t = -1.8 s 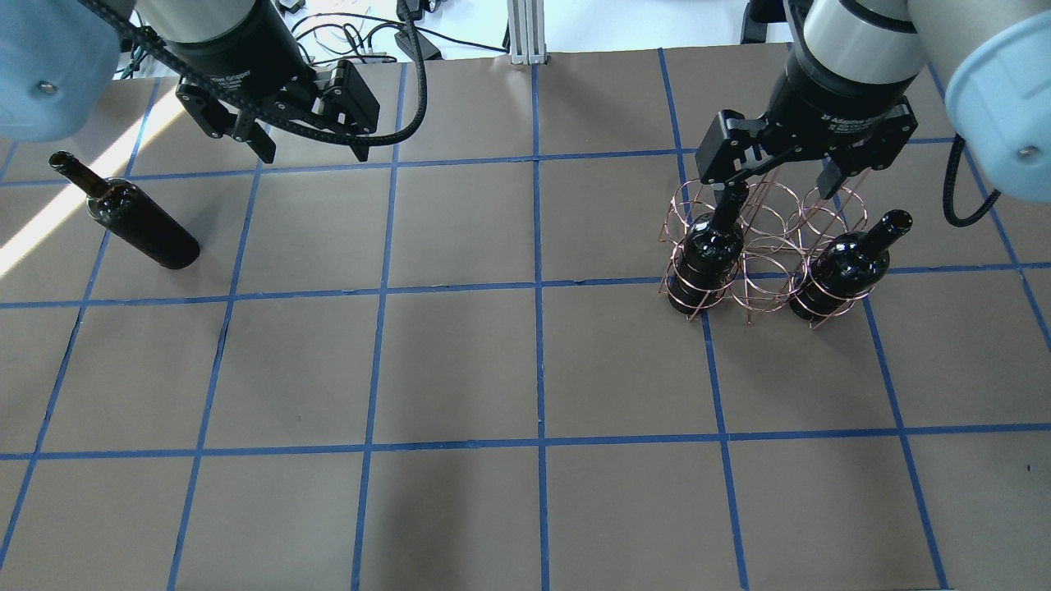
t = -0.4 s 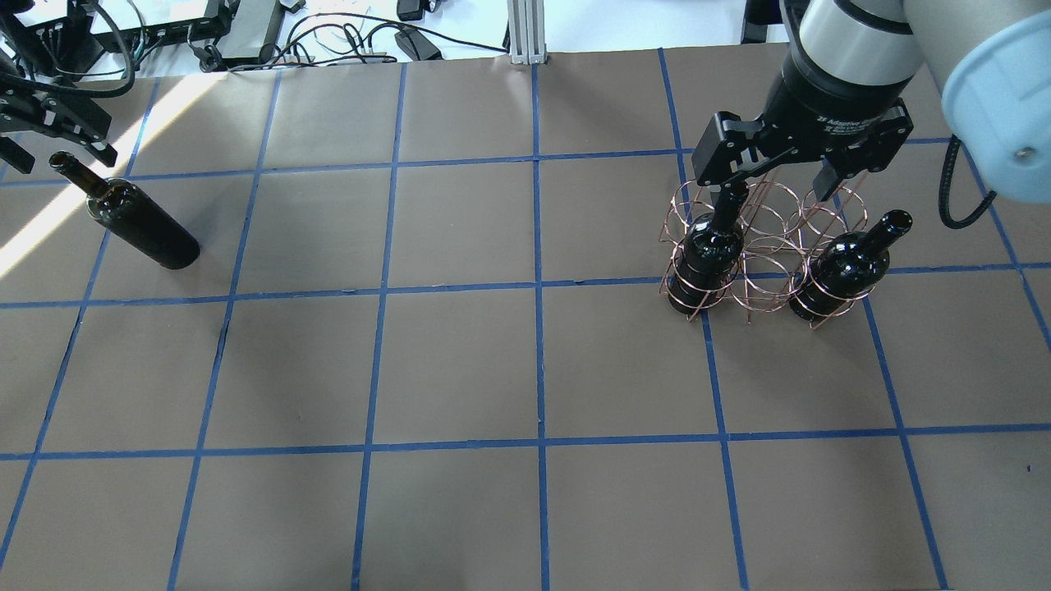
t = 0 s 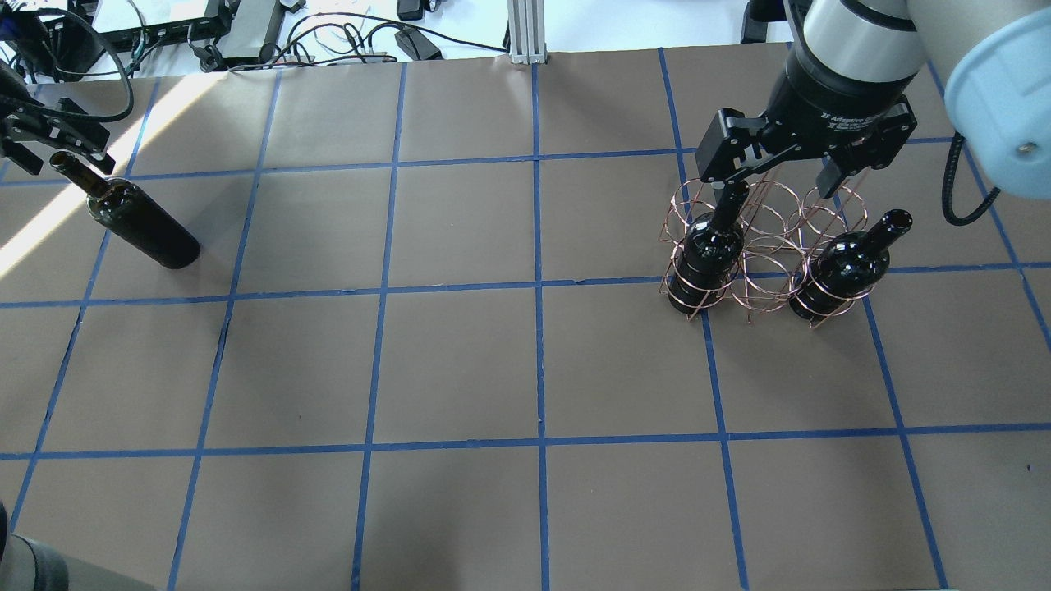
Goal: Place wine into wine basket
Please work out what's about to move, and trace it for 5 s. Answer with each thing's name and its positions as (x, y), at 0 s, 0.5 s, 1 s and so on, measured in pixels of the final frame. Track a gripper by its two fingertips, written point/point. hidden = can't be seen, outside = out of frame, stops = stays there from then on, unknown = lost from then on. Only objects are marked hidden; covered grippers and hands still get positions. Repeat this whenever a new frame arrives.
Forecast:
dark wine bottle: (136, 218) (136, 218) (136, 218) (140, 214) (180, 236) (283, 285) (377, 338) (439, 375) (445, 370) (451, 366) (446, 361)
robot's left gripper: (35, 166)/(104, 165) (38, 167)/(100, 170) (52, 173)/(90, 175) (59, 167)/(82, 168) (109, 192)/(133, 193) (228, 248)/(254, 244) (361, 308)/(389, 302) (407, 362)/(435, 357) (420, 359)/(448, 354) (416, 343)/(444, 340) (407, 337)/(435, 334)
robot's right gripper: (722, 198)/(818, 192) (725, 197)/(821, 191) (719, 198)/(816, 192) (720, 198)/(816, 191) (719, 198)/(815, 192) (721, 198)/(818, 192) (723, 197)/(820, 191) (719, 197)/(815, 191) (718, 195)/(815, 189) (717, 174)/(813, 168) (716, 170)/(813, 165)

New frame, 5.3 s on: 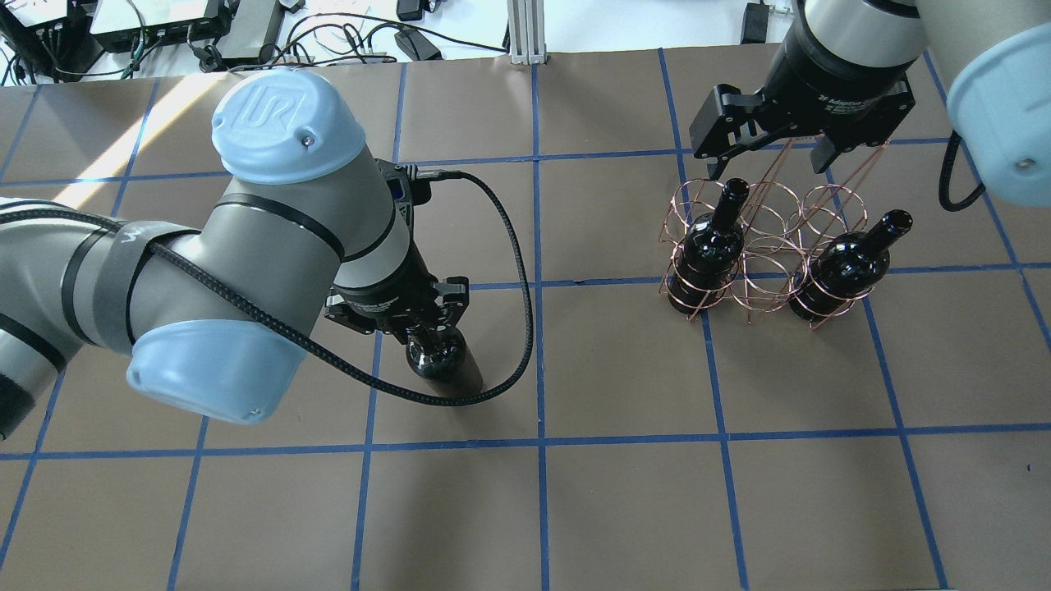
robot's left gripper: (408, 335)/(436, 332) (408, 335)/(437, 333) (370, 296)/(443, 286) (262, 219)/(347, 197) (175, 173)/(265, 163) (167, 128)/(256, 121) (170, 115)/(258, 109) (183, 110)/(270, 105) stops
robot's right gripper: (715, 171)/(812, 165) (713, 170)/(810, 166) (709, 170)/(806, 169) (659, 187)/(756, 194) (556, 218)/(649, 229) (455, 252)/(540, 261) (418, 285)/(496, 296) (395, 311)/(472, 322) (397, 327)/(467, 336) (417, 334)/(451, 338) (427, 320)/(455, 323)

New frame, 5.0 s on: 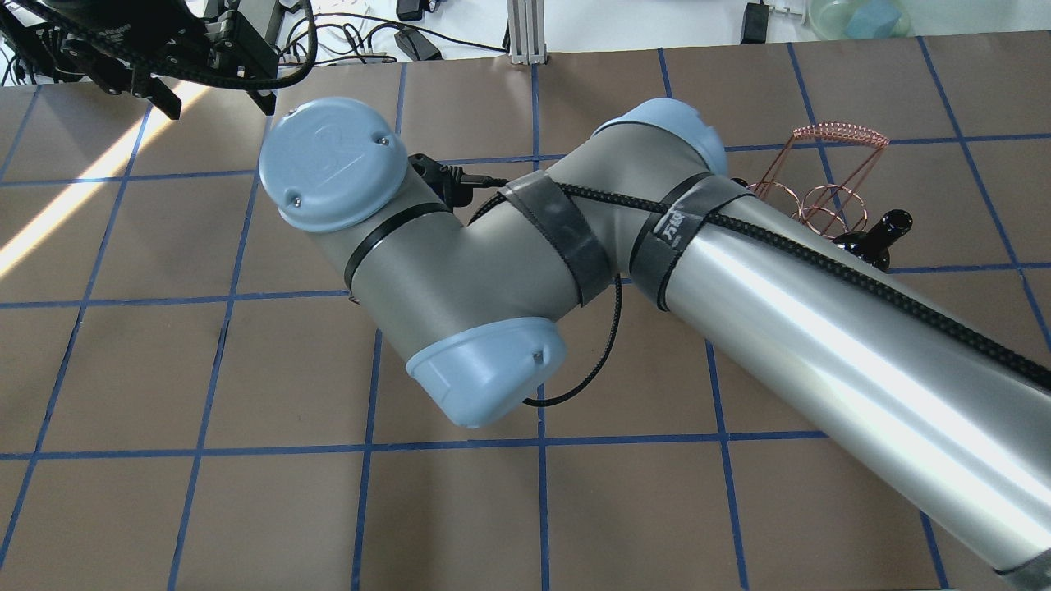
dark wine bottle: hidden hidden hidden (795, 253) (806, 236) (818, 219) (813, 217) (806, 221) (800, 229) (791, 237) (782, 252)
robot's right gripper: (430, 318)/(457, 321) (539, 283)/(570, 284) (693, 239)/(728, 239) (795, 201)/(832, 199) (838, 177)/(875, 175) (834, 163)/(869, 161) (832, 159)/(864, 157) (824, 165)/(856, 164) (817, 173)/(848, 172) (806, 186)/(836, 185) (795, 209)/(823, 208)

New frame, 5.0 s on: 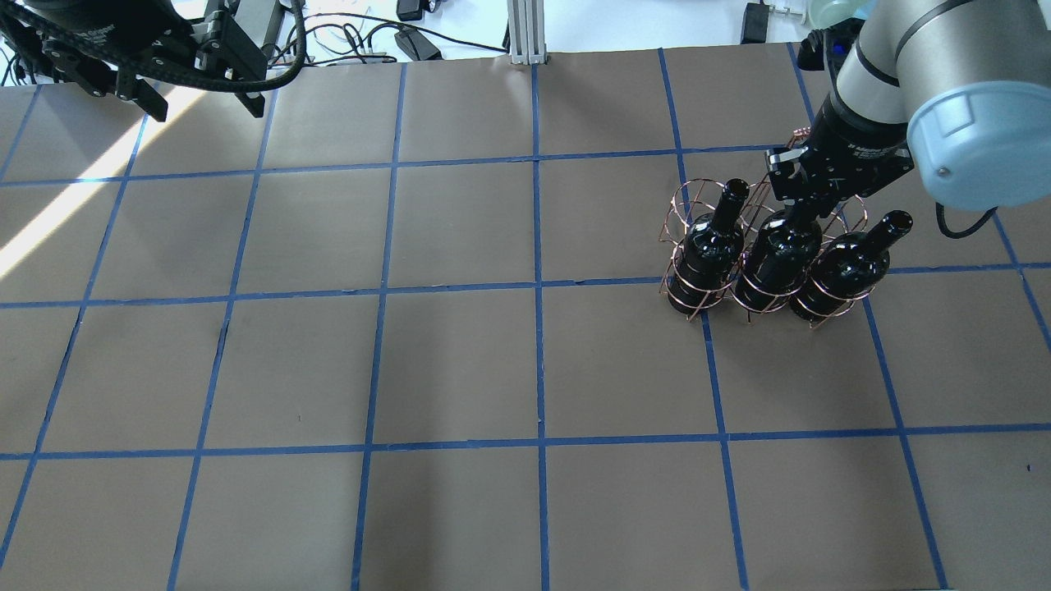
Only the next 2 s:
robot's right gripper: (794, 210)/(822, 209) (786, 224)/(813, 223) (786, 169)/(851, 167) (774, 127)/(872, 130) (711, 144)/(810, 142)

